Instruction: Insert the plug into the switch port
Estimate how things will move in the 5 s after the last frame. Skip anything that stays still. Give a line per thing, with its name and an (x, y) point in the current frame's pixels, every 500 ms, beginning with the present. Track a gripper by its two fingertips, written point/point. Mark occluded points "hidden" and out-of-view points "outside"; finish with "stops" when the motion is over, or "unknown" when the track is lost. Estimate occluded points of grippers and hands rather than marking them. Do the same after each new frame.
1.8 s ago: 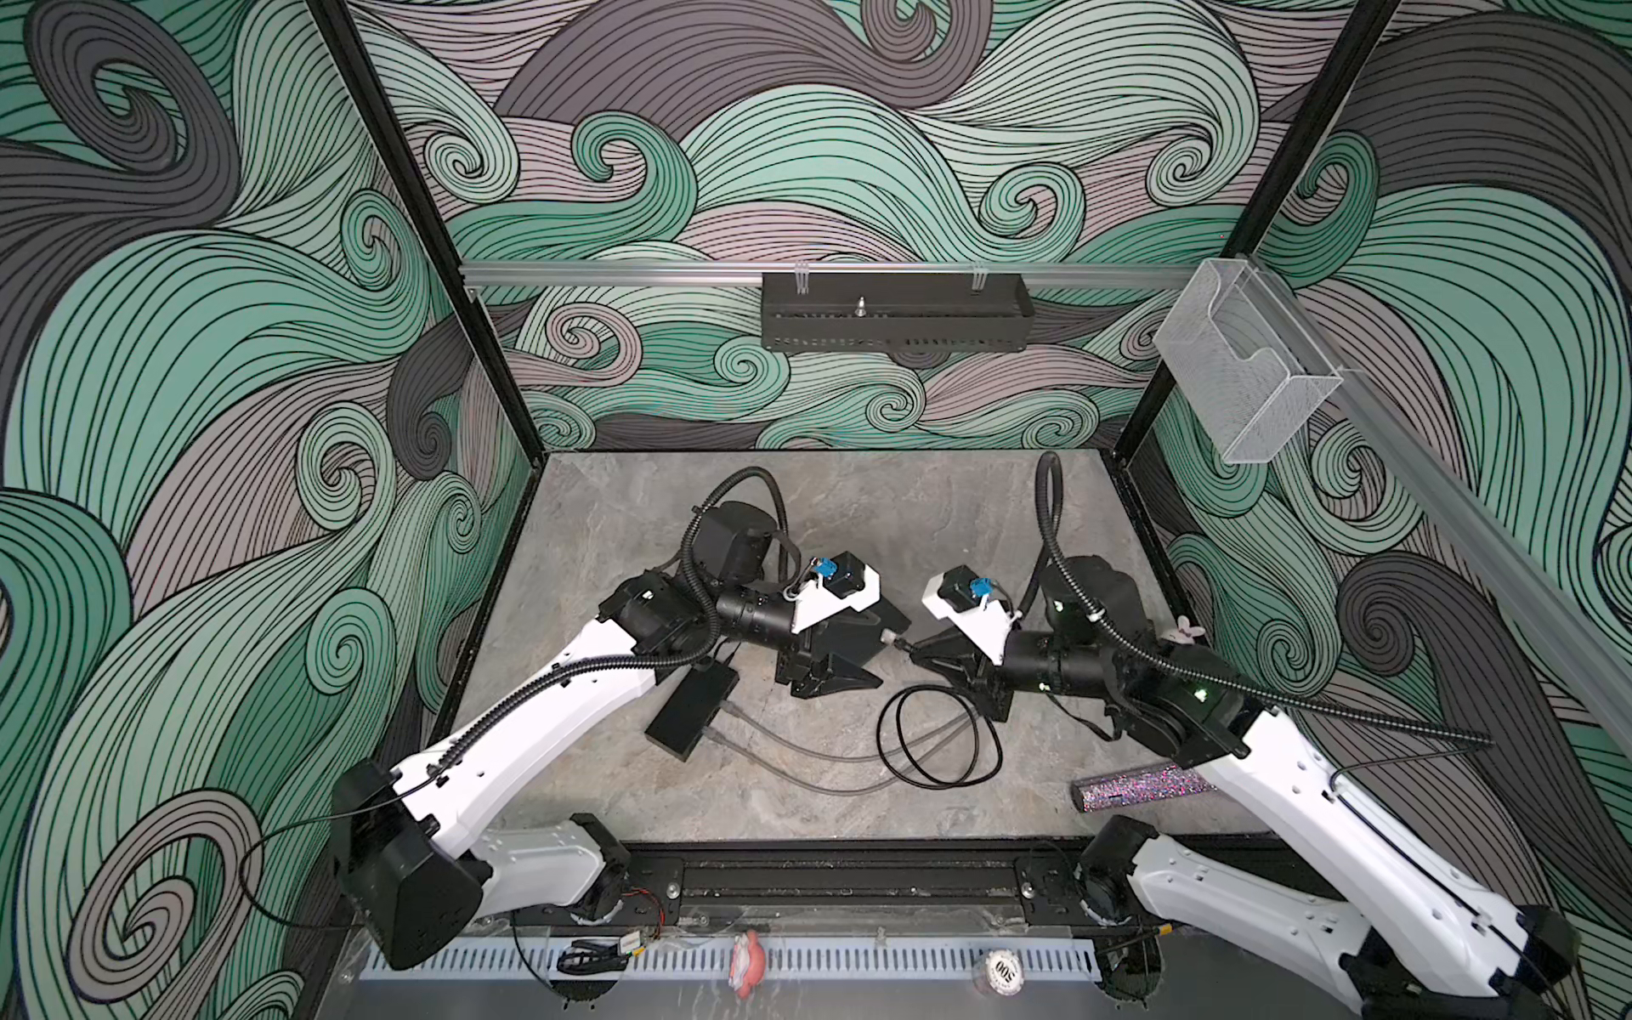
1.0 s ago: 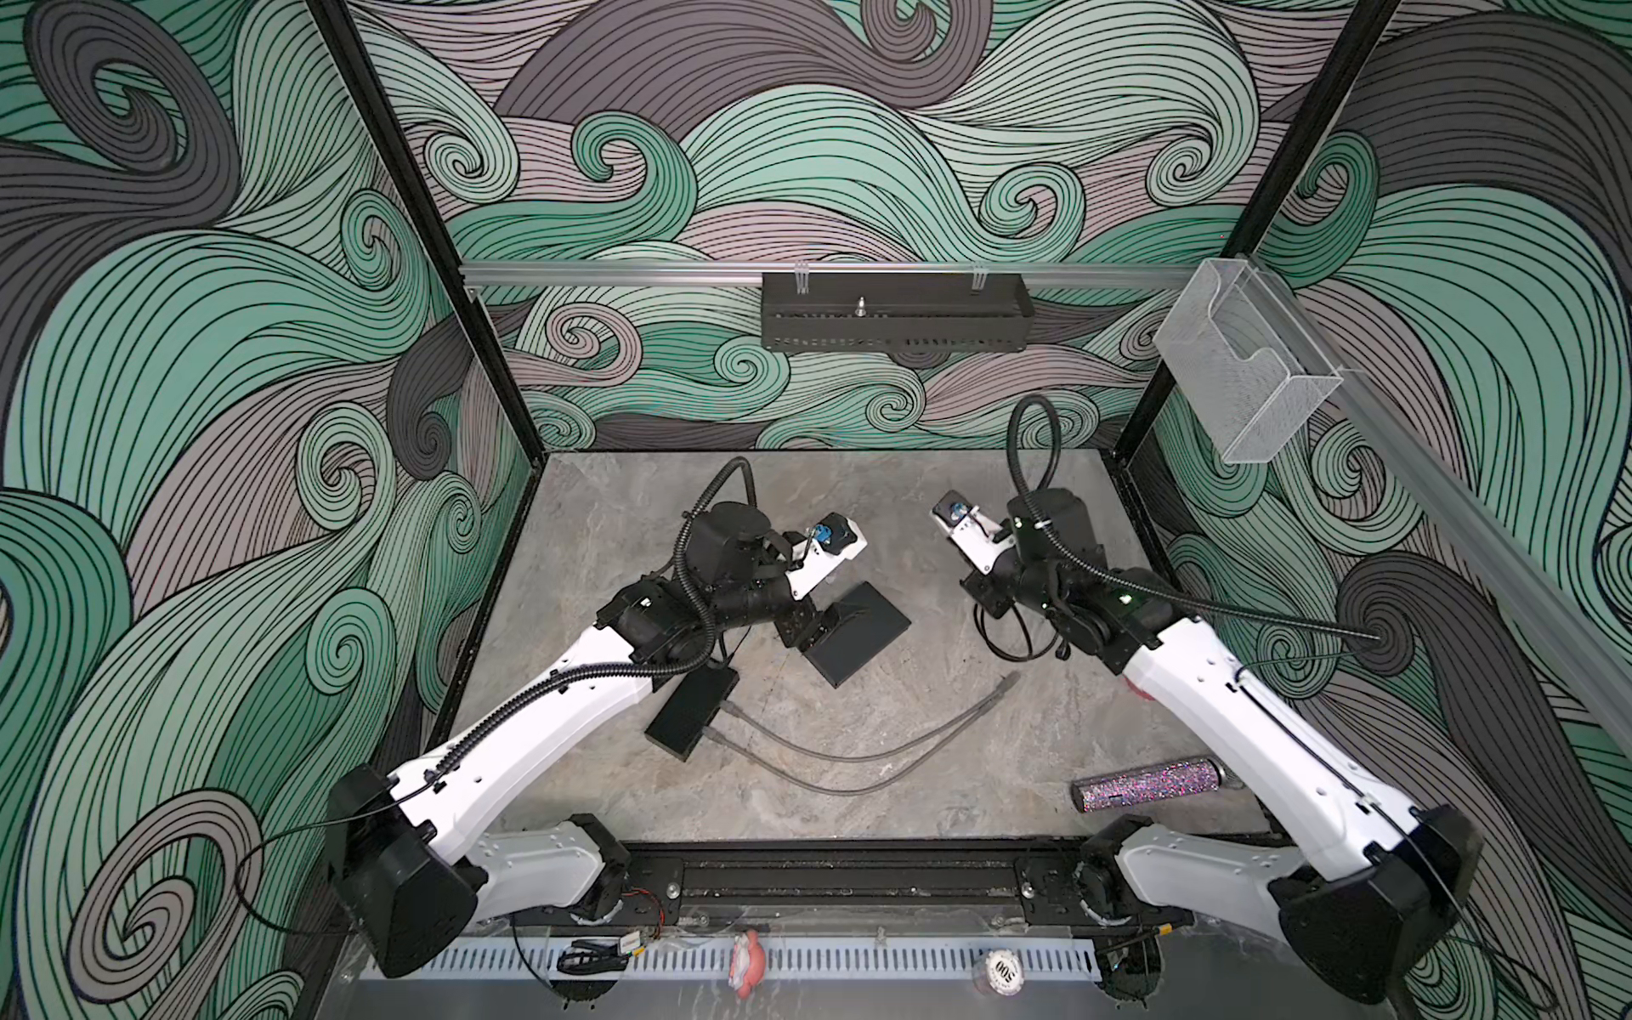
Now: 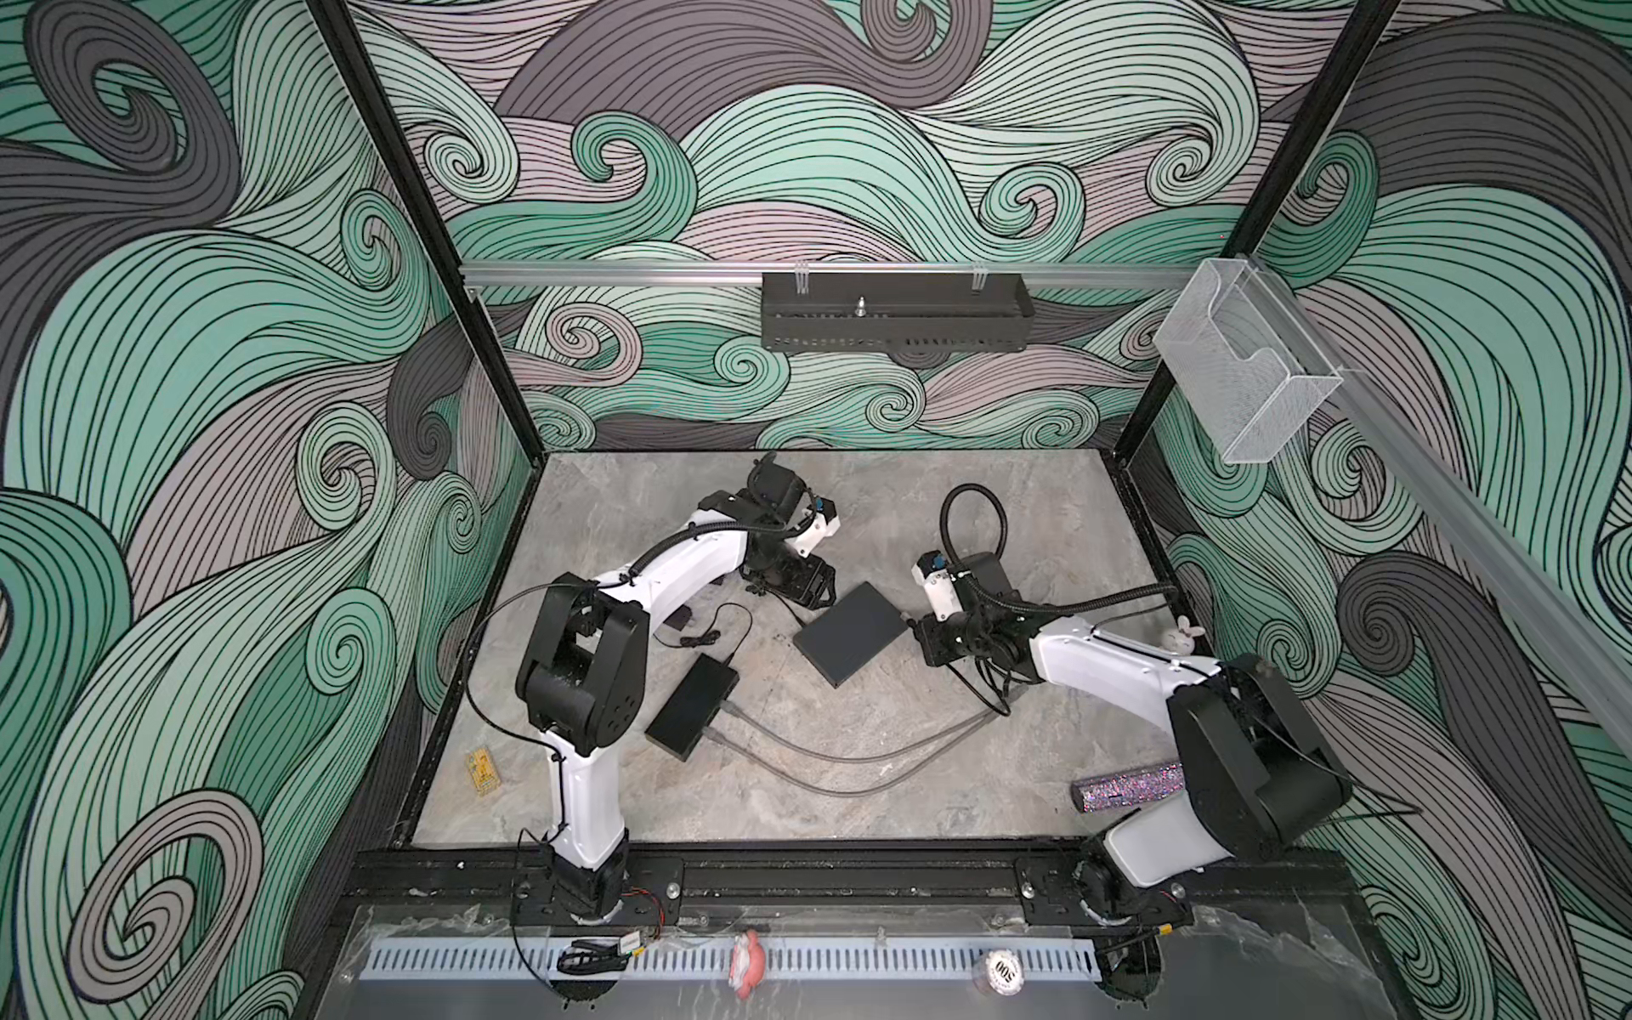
black cable with plug: (989, 668) (992, 675) (984, 678) (992, 648) (987, 594) (983, 610) (980, 625) (977, 639) (977, 643) (978, 646) (984, 666)
robot's left gripper: (803, 588)/(834, 601) (805, 570)/(837, 582) (808, 565)/(840, 577) (799, 558)/(833, 572) (798, 547)/(831, 565) (800, 540)/(834, 558) (793, 563)/(821, 573) (798, 533)/(826, 540) (805, 559)/(832, 562) (834, 564)/(860, 566) (811, 561)/(842, 566)
robot's right gripper: (916, 634)/(919, 633) (920, 647)/(923, 646) (915, 654)/(917, 653) (903, 592)/(905, 592) (928, 513)/(931, 512) (924, 576)/(926, 575) (907, 574)/(909, 572) (907, 588)/(909, 587) (911, 588)/(914, 587) (911, 588)/(913, 587) (919, 608)/(921, 607)

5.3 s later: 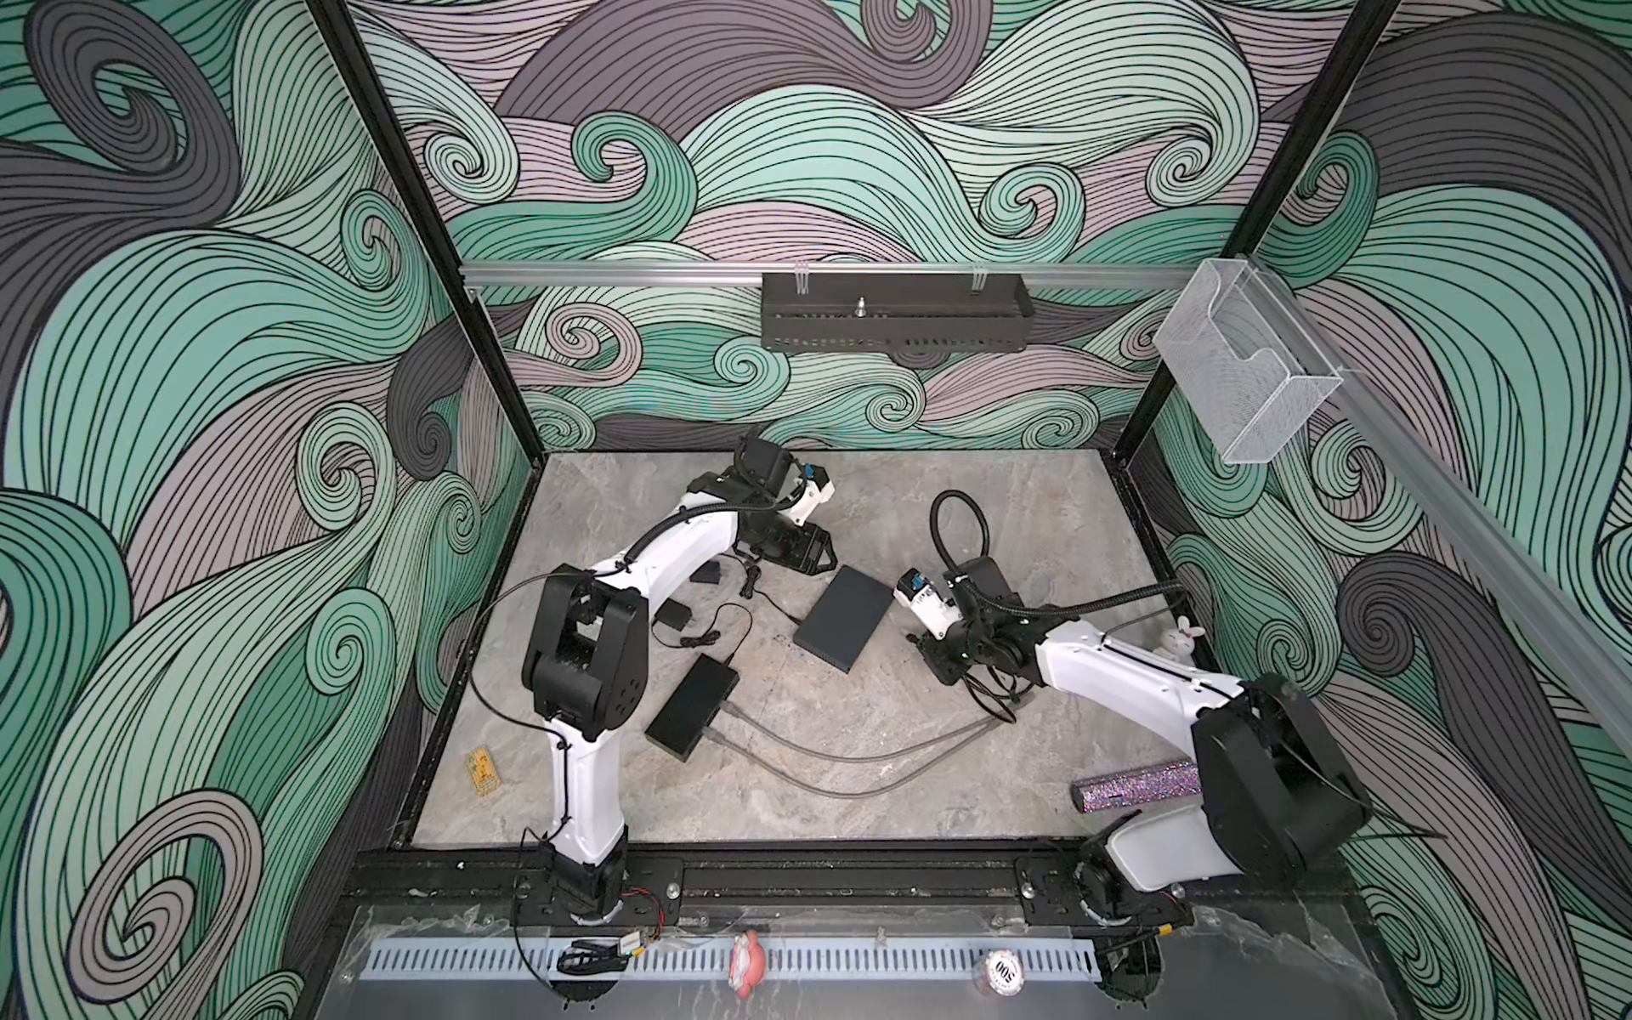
black cable with plug: (987, 676) (988, 676) (979, 668) (967, 664) (949, 669) stops
robot's left gripper: (810, 556)/(835, 564) (810, 575)/(833, 582) (812, 581)/(834, 587) (806, 581)/(828, 586) (797, 575)/(820, 579) (796, 574)/(818, 579) (794, 597)/(816, 600) stops
robot's right gripper: (922, 646)/(924, 644) (922, 669)/(924, 666) (903, 659)/(904, 656) (880, 652)/(881, 650) (863, 669)/(865, 667) (853, 668)/(855, 666) (859, 669)/(862, 667) (867, 669)/(869, 667) (862, 664)/(864, 662) stops

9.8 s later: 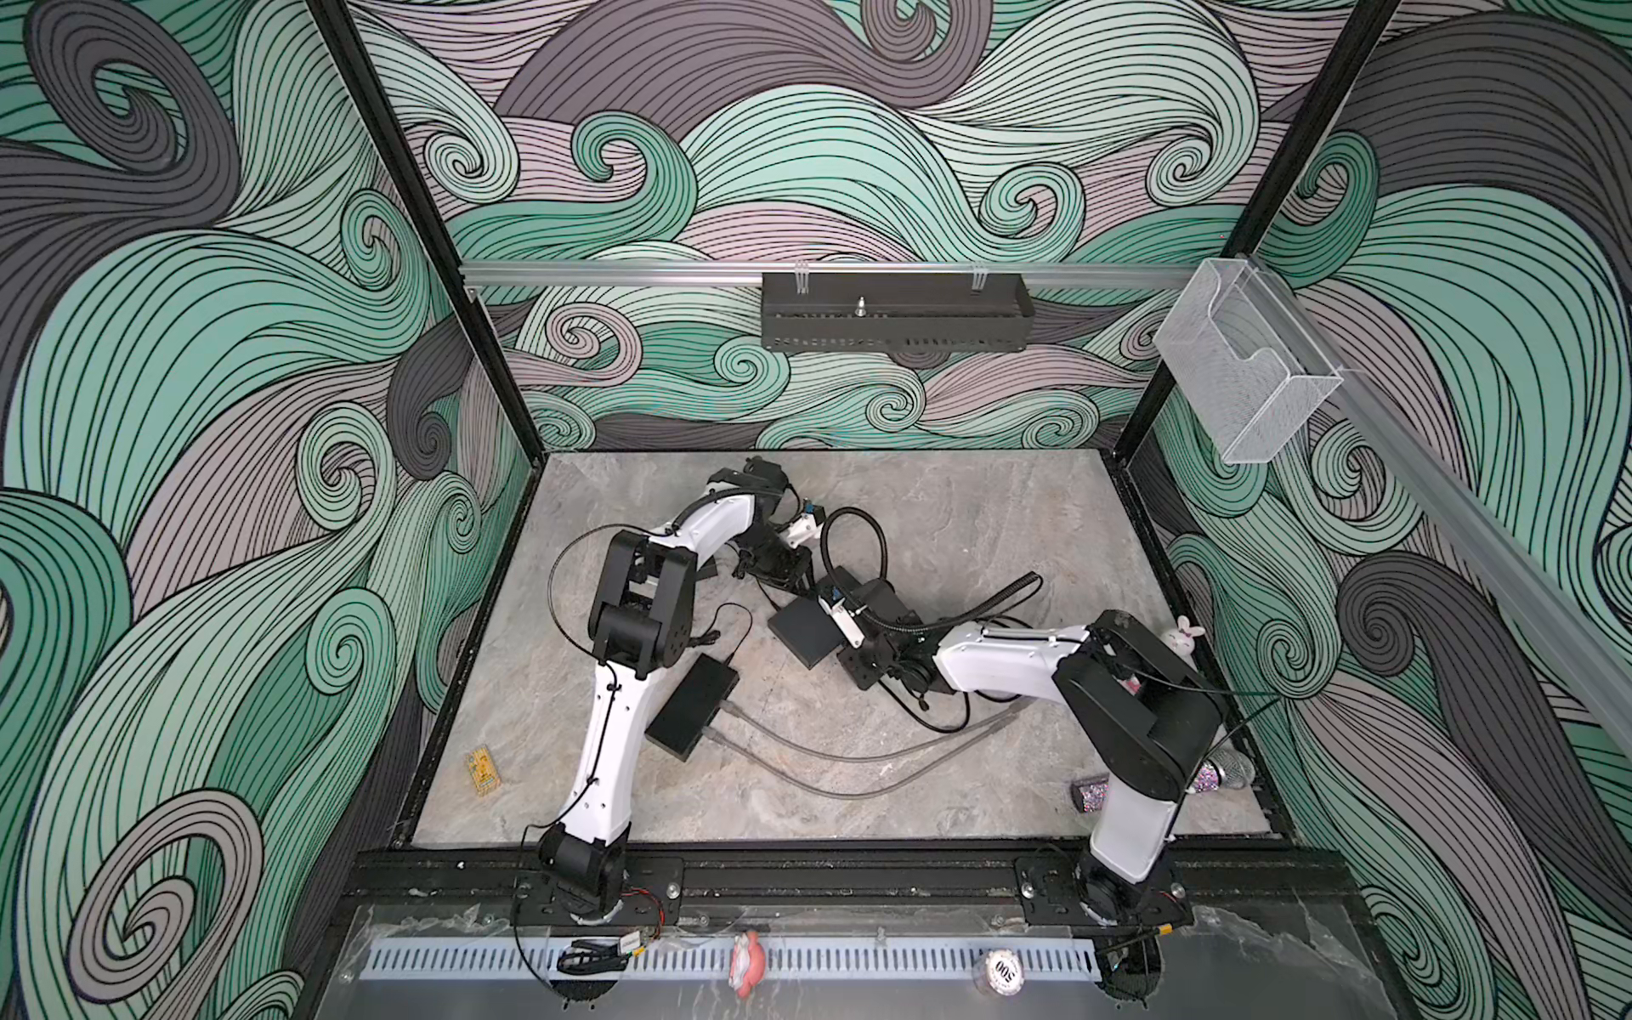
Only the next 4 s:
robot's left gripper: (806, 599)/(816, 602) (802, 609)/(824, 614) (783, 563)/(814, 573) (837, 591)/(864, 607) (841, 622)/(867, 645) (834, 595)/(864, 617) (717, 571)/(778, 588) (614, 622)/(679, 625) (584, 601)/(645, 593)
robot's right gripper: (848, 648)/(854, 642) (846, 618)/(862, 606) (893, 598)/(941, 583) (988, 633)/(1054, 646) (985, 640)/(1041, 665) (953, 565)/(1006, 580) (1039, 613)/(1107, 625) (1017, 597)/(1080, 599) (1010, 584)/(1072, 585)

